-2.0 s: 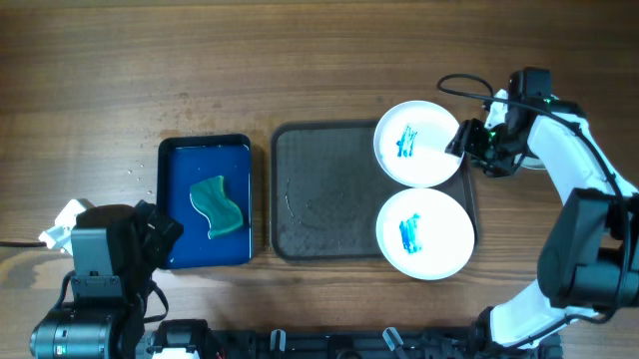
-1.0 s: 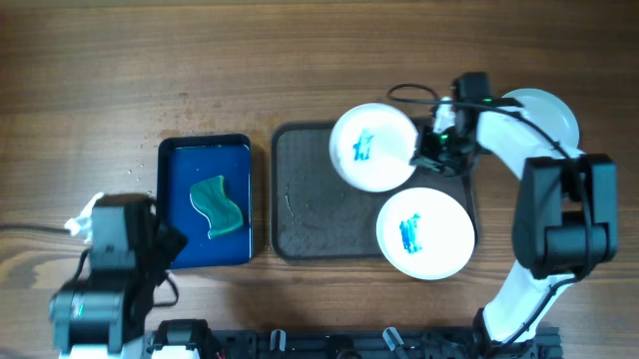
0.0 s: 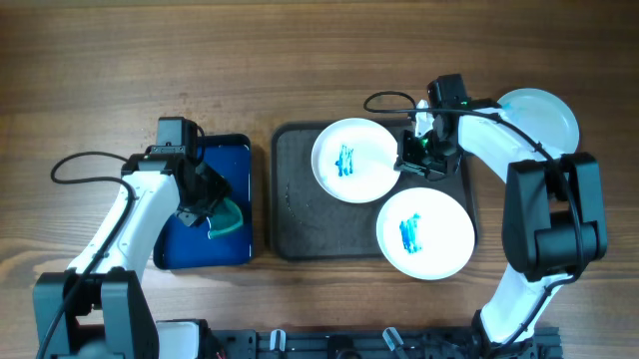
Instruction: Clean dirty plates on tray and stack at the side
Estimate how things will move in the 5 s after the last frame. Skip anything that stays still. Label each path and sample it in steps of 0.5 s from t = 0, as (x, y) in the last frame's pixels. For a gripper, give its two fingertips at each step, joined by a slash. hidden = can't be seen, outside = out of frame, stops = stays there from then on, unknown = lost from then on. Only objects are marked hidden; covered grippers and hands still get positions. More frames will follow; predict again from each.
green sponge: (217, 207) (217, 208) (214, 203) (212, 198) (212, 199) hidden (229, 204) (234, 201) (242, 200) (249, 200) (252, 198)
blue water tub: (205, 201) (205, 201) (205, 201) (205, 201) (205, 201) (205, 201) (205, 201) (205, 201) (213, 202) (220, 202) (223, 200)
robot's left gripper: (206, 212)/(223, 194) (205, 211)/(219, 197) (210, 210)/(218, 202) (208, 194)/(208, 194) (202, 185)/(202, 185) (196, 181)/(196, 181) (216, 191)/(217, 191) (239, 187)/(240, 187) (248, 189)/(248, 189) (255, 187)/(255, 187) (259, 185)/(259, 184)

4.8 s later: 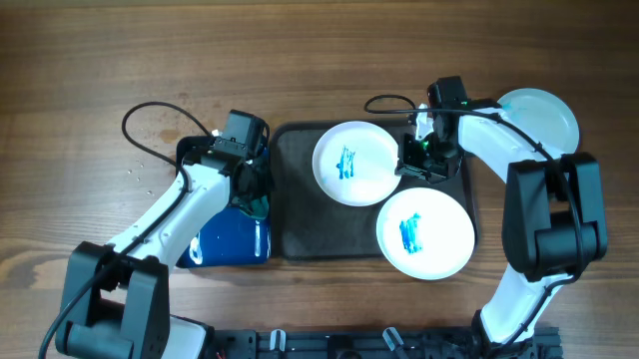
green sponge: (252, 198) (252, 198) (238, 195) (248, 176) (294, 157) (340, 164) (349, 175) (345, 175) (364, 179) (365, 171) (348, 157)
robot's left gripper: (258, 185)/(258, 185) (260, 184)/(260, 184) (233, 181)/(234, 181) (207, 169)/(207, 169) (297, 143)/(297, 143) (354, 158)/(355, 158) (347, 174)/(347, 174) (332, 167)/(332, 167) (373, 168)/(373, 168) (373, 170)/(373, 170) (334, 157)/(334, 157)

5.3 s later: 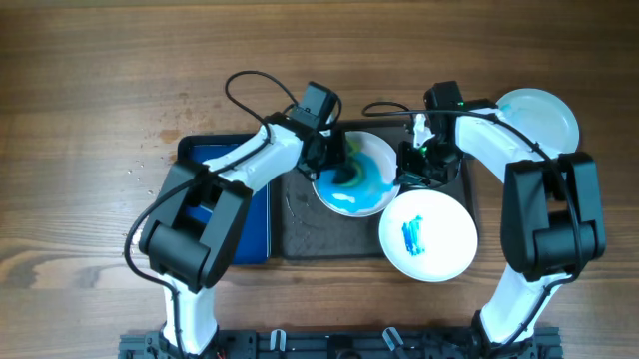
white plate with blue smear: (356, 174) (359, 175) (357, 172) (351, 175) (358, 182) (360, 179) (359, 170) (353, 164) (328, 169) (305, 168) (264, 170)
green sponge: (346, 162) (375, 176) (355, 161) (339, 162) (355, 183) (326, 173) (264, 175) (213, 186) (217, 199) stops
robot's left gripper: (344, 161)/(344, 161) (385, 172)/(385, 172) (362, 154)/(362, 154) (324, 160)/(324, 160) (355, 181)/(355, 181) (332, 174)/(332, 174) (232, 177)/(233, 177) (207, 172)/(207, 172) (200, 204)/(243, 186) (144, 174)/(190, 142) (96, 212)/(131, 165)
robot's right gripper: (397, 184)/(398, 184) (399, 184)/(399, 184) (399, 183)/(400, 183) (392, 183)/(393, 183) (400, 186)/(400, 186) (399, 185)/(400, 185) (399, 184)/(400, 184) (396, 162)/(396, 162) (377, 173)/(377, 173) (354, 157)/(354, 157) (299, 140)/(299, 140)

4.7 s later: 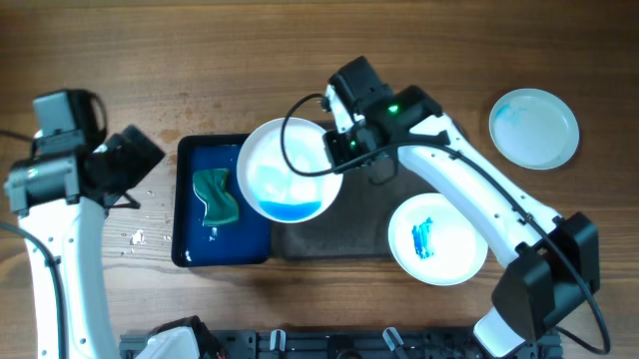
white plate with blue smear: (290, 171) (247, 170) (236, 151) (224, 140) (234, 136) (238, 134) (232, 130) (221, 127) (211, 134) (209, 141) (219, 120)
robot's left gripper: (108, 196)/(149, 154) (98, 213)/(132, 166) stops
robot's right gripper: (335, 157)/(336, 157) (286, 149)/(286, 148) (279, 129)/(279, 129) (243, 121)/(243, 121) (242, 111)/(242, 110) (244, 108)/(244, 108) (238, 105)/(238, 105) (230, 100)/(230, 100) (222, 122)/(222, 121) (211, 121)/(211, 121) (230, 104)/(230, 104)

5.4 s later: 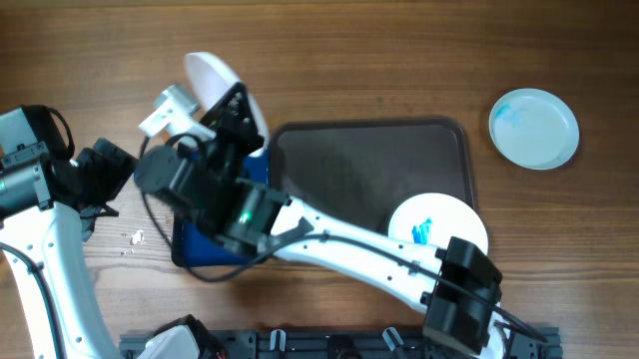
white plate with blue smear: (227, 104) (292, 127) (423, 135) (554, 144) (531, 125) stops
robot's left gripper: (93, 214)/(127, 166) (93, 214)/(127, 166) (97, 214)/(131, 168) (100, 214)/(134, 168) (100, 215)/(134, 169) (100, 215)/(134, 169) (102, 215)/(136, 169) (134, 201)/(171, 163) (167, 193)/(207, 163) stops
robot's right gripper: (242, 85)/(242, 85) (306, 104)/(306, 104) (534, 105)/(534, 105) (596, 169)/(596, 169) (564, 144)/(564, 144) (578, 149)/(585, 158) (537, 134)/(545, 143) (452, 175)/(464, 181) (469, 239)/(484, 250) (460, 245)/(476, 257) (475, 250)/(490, 263)

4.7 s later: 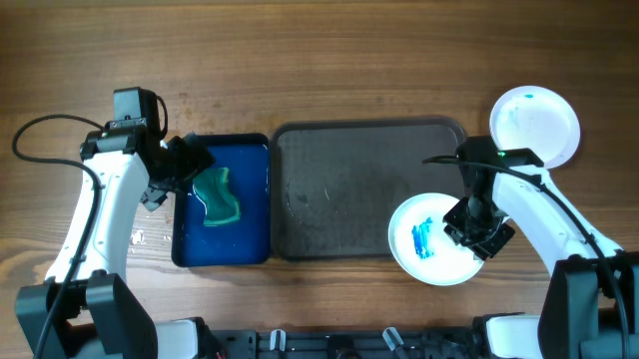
white plate with blue smear: (438, 239) (438, 239) (430, 225) (422, 211) (419, 205) (415, 194) (408, 176) (398, 176) stops
robot's left gripper: (167, 193)/(206, 162) (167, 193)/(206, 162) (167, 194)/(207, 163) (167, 194)/(207, 163) (167, 194)/(207, 163) (168, 197)/(207, 166) (171, 199)/(205, 173) (200, 207)/(229, 186) (224, 203)/(247, 188) (212, 201)/(236, 186) (216, 209)/(227, 203)
robot's right gripper: (460, 246)/(475, 258) (477, 244)/(490, 255) (470, 251)/(471, 251) (464, 213)/(478, 223) (437, 231)/(455, 245) (439, 221)/(450, 231) (438, 207)/(439, 207) (432, 201)/(433, 201) stops

